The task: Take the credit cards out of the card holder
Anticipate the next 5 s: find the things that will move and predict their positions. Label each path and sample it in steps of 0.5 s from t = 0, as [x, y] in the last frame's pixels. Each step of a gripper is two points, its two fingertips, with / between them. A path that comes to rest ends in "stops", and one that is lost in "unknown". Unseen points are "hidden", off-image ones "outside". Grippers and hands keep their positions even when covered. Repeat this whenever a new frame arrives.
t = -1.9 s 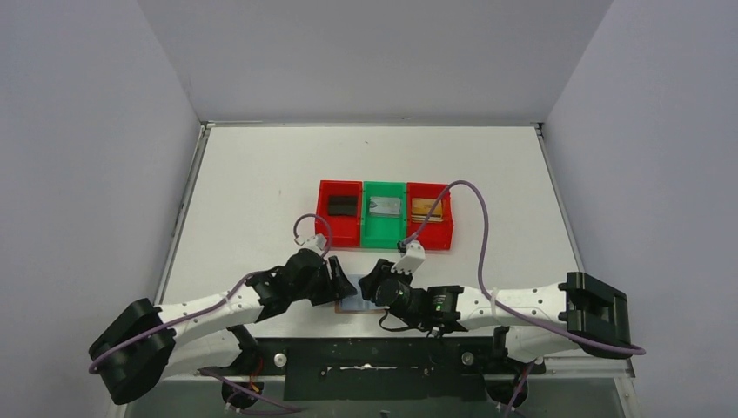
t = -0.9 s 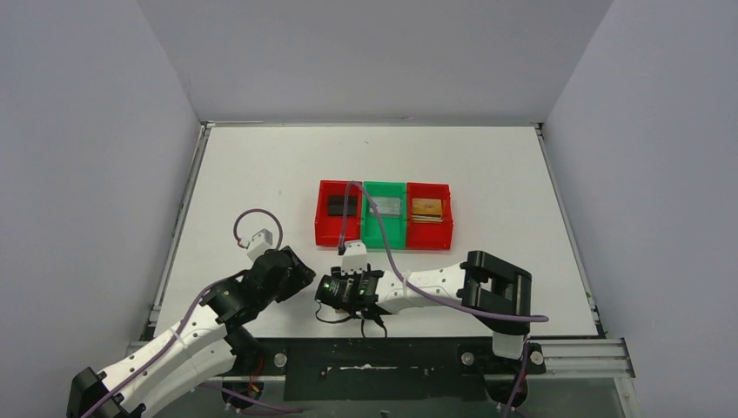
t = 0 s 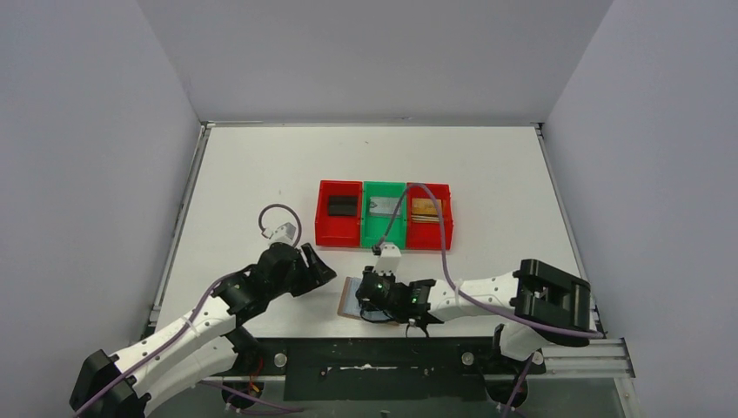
brown card holder with clear sleeves: [369, 300] [376, 306] [346, 293] [360, 299] [372, 302] [374, 300] [376, 297] [373, 295] stops
left gripper: [337, 275]/[326, 282] [354, 279]/[345, 285] [330, 269]/[320, 279] [343, 272]/[334, 280] [353, 277]/[346, 283] [355, 288]/[349, 294] [346, 291]/[342, 297] [337, 294]/[332, 300] [329, 297]/[323, 303] stops
right gripper: [360, 292]/[364, 305] [367, 293]/[374, 305] [336, 282]/[344, 295] [351, 286]/[359, 298] [363, 289]/[371, 301] [365, 288]/[372, 299] [366, 285]/[373, 297] [365, 286]/[369, 299] [363, 289]/[365, 302] [370, 292]/[371, 304] [387, 299]/[388, 310]

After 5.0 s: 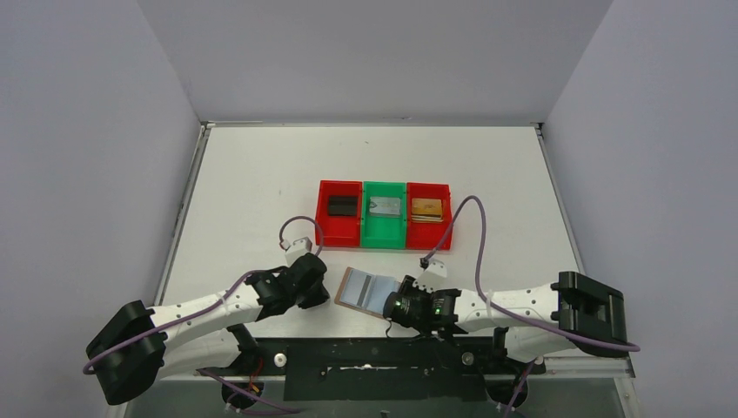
left gripper: [330, 297]/[324, 303] [341, 287]/[334, 294] [354, 281]/[347, 288] [349, 290]/[344, 297] [355, 300]/[348, 306] [338, 285]/[330, 293] [327, 281]/[319, 289] [315, 278]/[307, 287] [332, 281]/[323, 288] [350, 284]/[340, 290] [365, 295]/[353, 299]
right gripper: [389, 299]/[389, 311] [373, 288]/[373, 302] [374, 286]/[375, 299] [387, 284]/[389, 296] [386, 274]/[392, 283] [373, 269]/[376, 281] [350, 271]/[355, 282] [327, 272]/[333, 284] [345, 276]/[351, 287] [364, 279]/[370, 291] [361, 279]/[368, 290]

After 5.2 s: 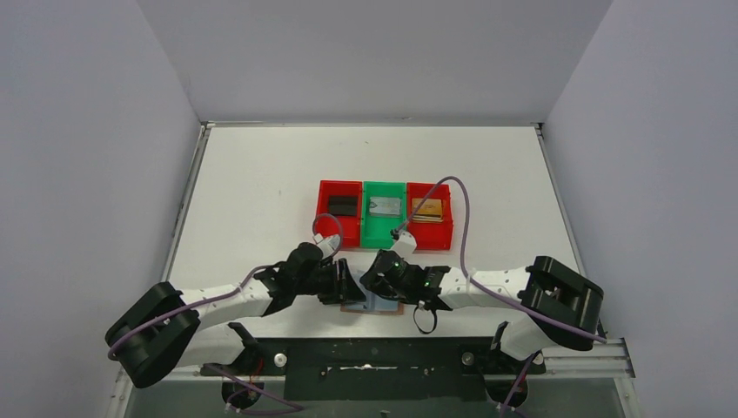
brown card holder with clear sleeves: [372, 294] [375, 297] [376, 296] [377, 296] [377, 296] [377, 296] [378, 296] [380, 296] [385, 297] stops
left gripper: [367, 299]/[355, 304] [374, 294]/[362, 297] [378, 294]/[367, 297] [386, 293]/[375, 296] [392, 298]/[381, 300] [390, 303]/[379, 304] [382, 298]/[372, 300] [366, 293]/[359, 297] stops
right gripper: [361, 279]/[368, 290] [366, 279]/[372, 290] [377, 278]/[384, 289] [388, 277]/[395, 289] [393, 278]/[400, 290] [394, 284]/[400, 295] [394, 291]/[400, 302] [393, 290]/[399, 302] [382, 286]/[388, 297] stops

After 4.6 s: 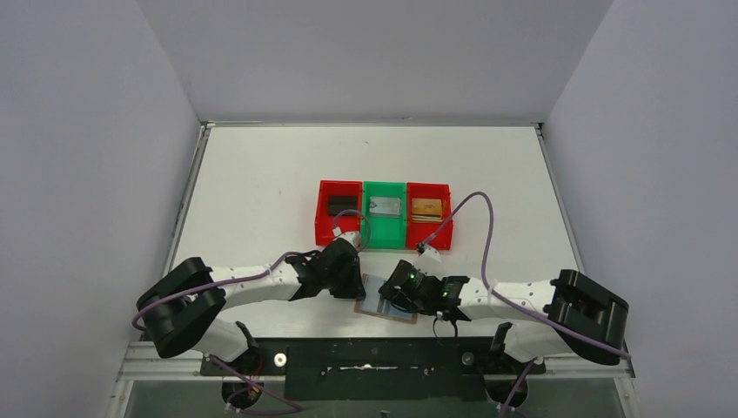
brown card holder with clear sleeves: [387, 299] [388, 299] [391, 300] [390, 300] [390, 300] [390, 300] [389, 302] [368, 296] [358, 293] stops
silver card with black stripe: [395, 299] [396, 299] [398, 300] [397, 299] [393, 298] [395, 299] [396, 302] [374, 296] [362, 292] stops
left gripper: [366, 294]/[360, 299] [366, 295]/[361, 300] [368, 297]/[362, 301] [367, 297]/[361, 301] [367, 297]/[361, 301] [367, 297]/[361, 301] [364, 294]/[358, 300] [360, 286]/[353, 294] [353, 295]/[346, 301] [348, 299]/[341, 304] [346, 299]/[339, 305]
right gripper: [379, 290]/[385, 300] [383, 291]/[390, 300] [385, 291]/[392, 301] [385, 294]/[391, 305] [387, 292]/[393, 300] [392, 292]/[397, 299] [394, 295]/[399, 302] [371, 288]/[375, 295] [359, 285]/[364, 292] stops

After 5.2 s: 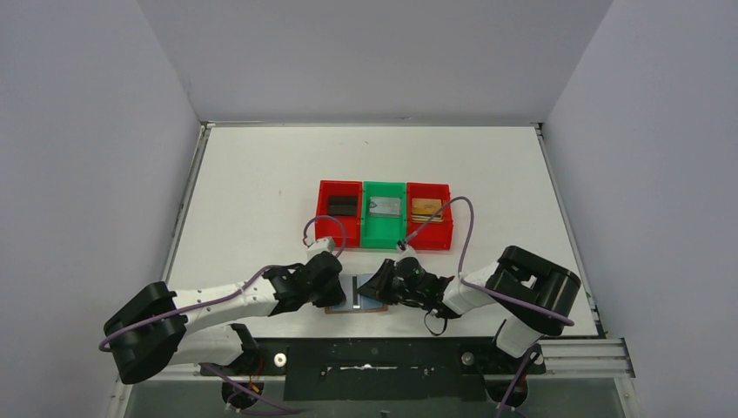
silver card with black stripe: [361, 292] [361, 292] [361, 292] [362, 292] [363, 292] [363, 292] [362, 292] [366, 287] [374, 278] [384, 267] [389, 257]
left gripper: [346, 299]/[339, 305] [346, 298]/[339, 304] [346, 297]/[339, 304] [347, 297]/[340, 304] [346, 298]/[339, 305] [346, 298]/[339, 305] [345, 298]/[338, 305] [343, 299]/[336, 305] [343, 293]/[336, 300] [332, 264]/[333, 281] [294, 220]/[312, 254]
right gripper: [357, 289]/[362, 294] [357, 289]/[362, 294] [358, 288]/[363, 294] [359, 288]/[363, 294] [361, 287]/[365, 294] [364, 287]/[368, 294] [362, 288]/[366, 294] [368, 283]/[372, 288] [378, 275]/[382, 281] [387, 265]/[390, 271] [389, 248]/[392, 254]

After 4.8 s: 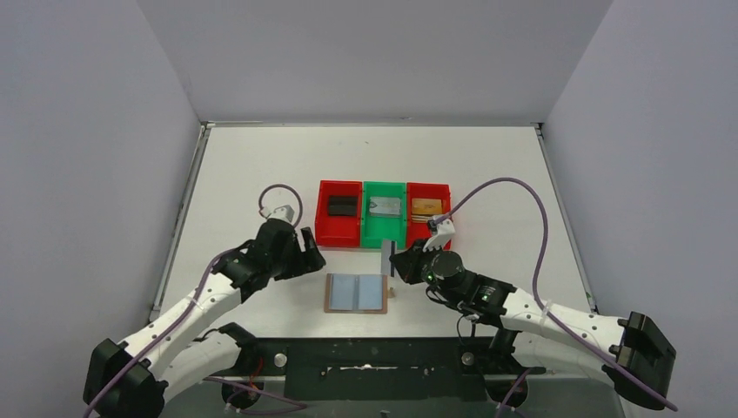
silver card with black stripe: [389, 257] hidden hidden hidden hidden hidden hidden hidden [384, 207] [384, 207] hidden
left gripper: [308, 229]/[324, 263] [268, 202]/[290, 235] [261, 199]/[284, 231] stops
right gripper: [391, 257]/[393, 263] [386, 229]/[390, 235] [382, 214]/[386, 220] [382, 207]/[386, 213] [379, 204]/[384, 210] [380, 204]/[384, 211] [380, 202]/[385, 212] [379, 200]/[384, 213] [378, 197]/[382, 211] [378, 198]/[383, 213] [381, 202]/[385, 217]

